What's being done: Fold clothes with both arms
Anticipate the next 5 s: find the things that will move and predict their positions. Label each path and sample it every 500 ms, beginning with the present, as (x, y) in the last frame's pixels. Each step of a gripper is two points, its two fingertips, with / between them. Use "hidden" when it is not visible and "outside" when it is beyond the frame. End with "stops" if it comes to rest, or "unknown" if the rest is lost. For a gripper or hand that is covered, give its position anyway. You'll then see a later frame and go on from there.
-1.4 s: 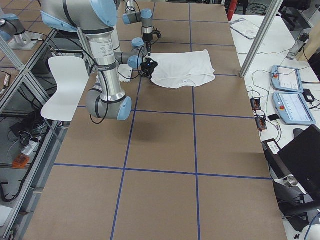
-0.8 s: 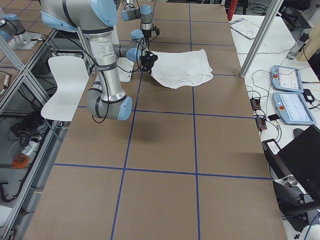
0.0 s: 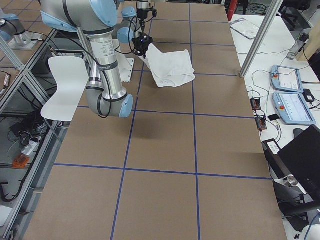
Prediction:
white T-shirt: (169, 67) (171, 68) (173, 69) (174, 69) (176, 68) (178, 68) stops
robot's left gripper: (142, 38)/(142, 38) (147, 38)/(148, 38) (161, 39)/(161, 39) (173, 43)/(173, 43) (179, 46)/(179, 46) (184, 47)/(184, 47) (185, 46)/(186, 48) (182, 44)/(182, 50) (178, 48)/(178, 54) (180, 52)/(179, 58) (191, 49)/(191, 55)
robot's right gripper: (145, 59)/(145, 59) (149, 59)/(149, 59) (163, 60)/(162, 60) (174, 62)/(174, 62) (184, 65)/(184, 65) (188, 67)/(188, 67) (189, 66)/(188, 68) (189, 62)/(185, 69) stops

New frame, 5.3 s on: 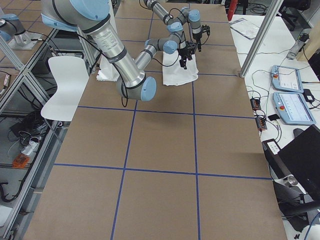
robot's left gripper: (199, 45)/(200, 51) (206, 34)/(205, 41) (205, 29)/(203, 35) stops
robot's right gripper: (189, 61)/(186, 69) (189, 61)/(186, 69) (193, 60)/(190, 68) (190, 61)/(187, 67) (186, 63)/(185, 66) (188, 65)/(188, 65) (192, 65)/(192, 65) (192, 64)/(191, 66) (192, 65)/(186, 69) stops

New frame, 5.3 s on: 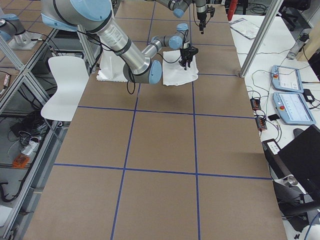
robot's left gripper: (204, 28)/(202, 34) (204, 28)/(202, 34) (204, 28)/(202, 34) (204, 28)/(202, 34) (202, 27)/(200, 33) (200, 22)/(197, 27) (199, 9)/(194, 15) (190, 4)/(186, 8) outside/(184, 3) outside outside
robot's right gripper: (189, 68)/(185, 70) (188, 69)/(188, 69) (192, 70)/(192, 70) (195, 70)/(193, 72) (199, 67)/(195, 73) (200, 78)/(200, 87) (199, 101)/(205, 112) (191, 131)/(197, 145) (170, 156)/(173, 173) (165, 160)/(167, 177) (168, 154)/(170, 171)

